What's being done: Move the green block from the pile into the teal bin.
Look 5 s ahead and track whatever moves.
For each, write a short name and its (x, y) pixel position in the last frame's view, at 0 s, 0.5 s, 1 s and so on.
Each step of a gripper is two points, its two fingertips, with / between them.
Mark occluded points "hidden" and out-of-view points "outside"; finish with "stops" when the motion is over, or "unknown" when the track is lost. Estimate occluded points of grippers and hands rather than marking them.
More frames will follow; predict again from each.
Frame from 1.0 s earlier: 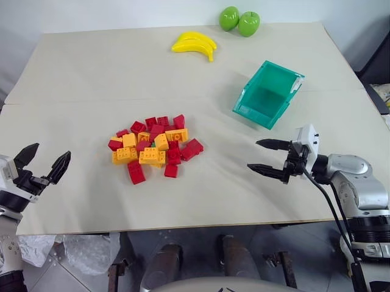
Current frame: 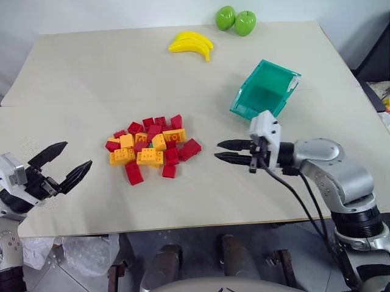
green block: (151, 144) (146, 145) hidden hidden (160, 125) (163, 125) (163, 125) (162, 124) (159, 124) (157, 125) (154, 125)
small yellow block: (159, 142) (154, 143) hidden hidden hidden (207, 134) (207, 134) hidden hidden hidden hidden
large yellow block: (147, 157) (143, 158) (141, 158) hidden (173, 135) (177, 133) (179, 132) (177, 133) hidden hidden hidden
long yellow block: (174, 136) (169, 136) (169, 135) (171, 133) hidden (184, 123) (184, 123) hidden hidden hidden hidden
sloped red block: (177, 122) (172, 122) (170, 121) (169, 119) hidden (183, 111) (183, 111) hidden hidden hidden hidden
left gripper: (67, 142)/(92, 161) (87, 173)/(97, 204) (83, 164)/(96, 193) (82, 158)/(97, 186) (82, 155)/(98, 181) (83, 153)/(99, 180) (85, 151)/(101, 179) (88, 153)/(104, 180) (88, 153)/(104, 180) (85, 151)/(102, 178) (83, 150)/(101, 176)
right gripper: (217, 145)/(214, 155) (154, 147)/(154, 150) (130, 163)/(131, 166) (144, 137)/(145, 141) (180, 124)/(179, 132) (223, 121)/(217, 141) (218, 118)/(211, 142) (164, 112)/(159, 131) (150, 109)/(147, 125) (147, 112)/(147, 127) (144, 115)/(146, 129)

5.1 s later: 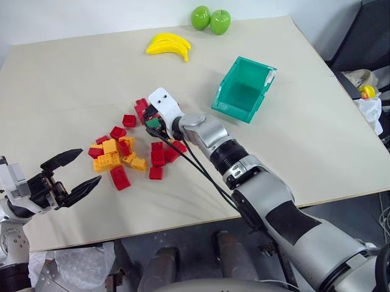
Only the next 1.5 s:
green block: (154, 125) (191, 114) (236, 99) (262, 89)
left gripper: (83, 150)/(101, 176) (107, 146)/(123, 174) (137, 137)/(152, 166) (169, 109)/(183, 136)
right gripper: (144, 116)/(146, 130) (187, 104)/(183, 121) (239, 87)/(228, 104) (267, 72)/(254, 82)

